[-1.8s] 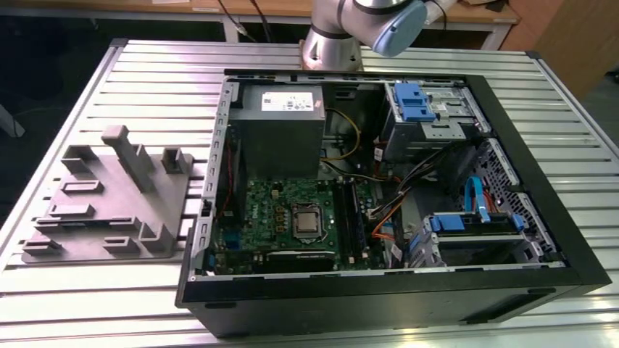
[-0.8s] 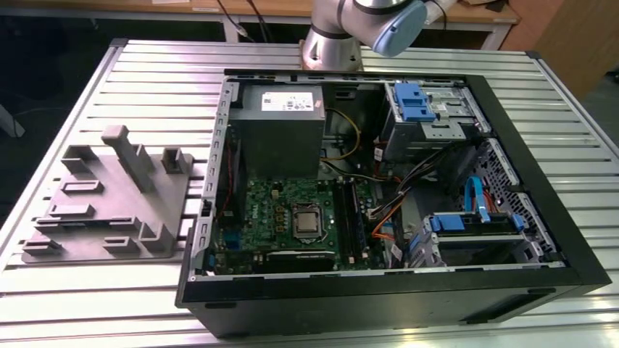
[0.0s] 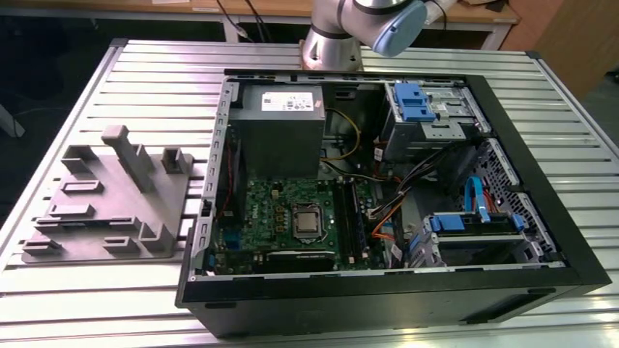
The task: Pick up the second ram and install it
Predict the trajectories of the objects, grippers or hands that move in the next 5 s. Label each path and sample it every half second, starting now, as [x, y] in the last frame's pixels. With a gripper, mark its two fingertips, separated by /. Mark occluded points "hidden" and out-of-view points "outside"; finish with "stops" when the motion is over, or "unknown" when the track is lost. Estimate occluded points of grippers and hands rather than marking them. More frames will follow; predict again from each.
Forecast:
gripper: outside outside outside outside [4, 136]/[4, 137] [4, 137]/[4, 137] [4, 137]/[4, 137] [6, 138]/[5, 138] [7, 140]/[7, 140] [10, 142]/[9, 142] [12, 145]/[12, 145]

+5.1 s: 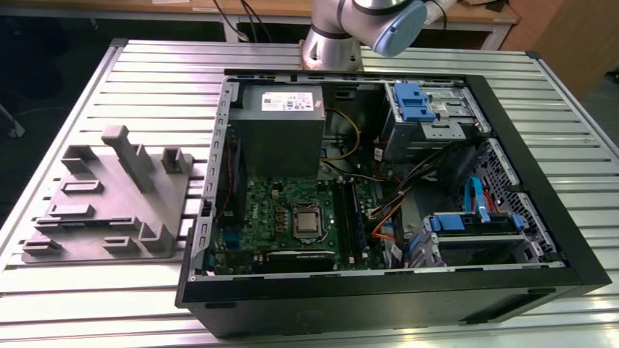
gripper: [13, 145]/[13, 145] [16, 148]/[16, 148] [16, 152]/[16, 152] [19, 155]/[19, 156] [23, 160]/[23, 160] [27, 164]/[27, 164] [30, 167]/[30, 167] [34, 171]/[34, 171] [38, 176]/[38, 176] [42, 180]/[42, 180] [47, 185]/[46, 185]

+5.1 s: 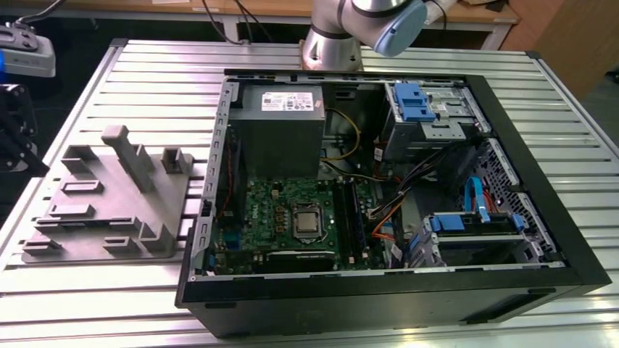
gripper: [47, 185]/[47, 186] [51, 190]/[51, 190] [53, 193]/[53, 193] [56, 196]/[55, 196] [58, 199]/[58, 199] [60, 201]/[60, 201] [62, 204]/[62, 204] [64, 206]/[64, 206] [65, 208]/[65, 208] [67, 209]/[67, 210] [70, 211]/[70, 211]

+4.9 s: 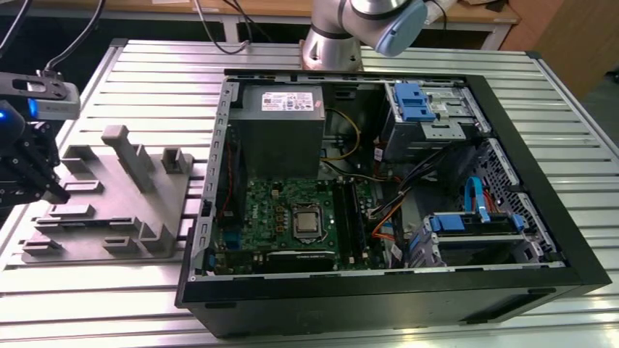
gripper: [69, 210]/[69, 210] [73, 212]/[73, 212] [75, 215]/[75, 215] [78, 217]/[77, 217] [80, 219]/[80, 219] [81, 220]/[81, 220] [82, 218]/[80, 222] [84, 211]/[77, 228] [85, 208]/[75, 231] [87, 210]/[77, 234] [89, 213]/[80, 236]

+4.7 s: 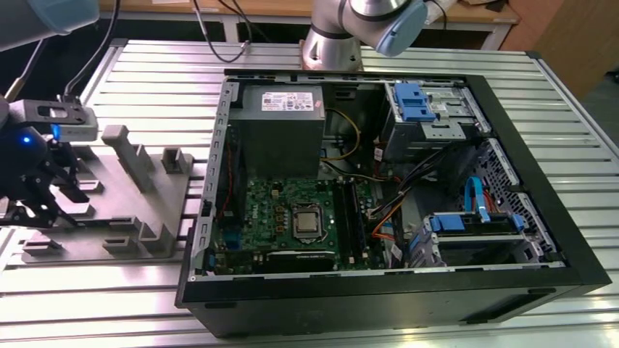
gripper: [88, 212]/[79, 235] [90, 214]/[81, 237] [93, 217]/[84, 240] [95, 220]/[87, 242] [96, 222]/[88, 244] [94, 222]/[86, 245] [92, 222]/[84, 245] [92, 222]/[84, 245] [91, 226]/[85, 242] stops

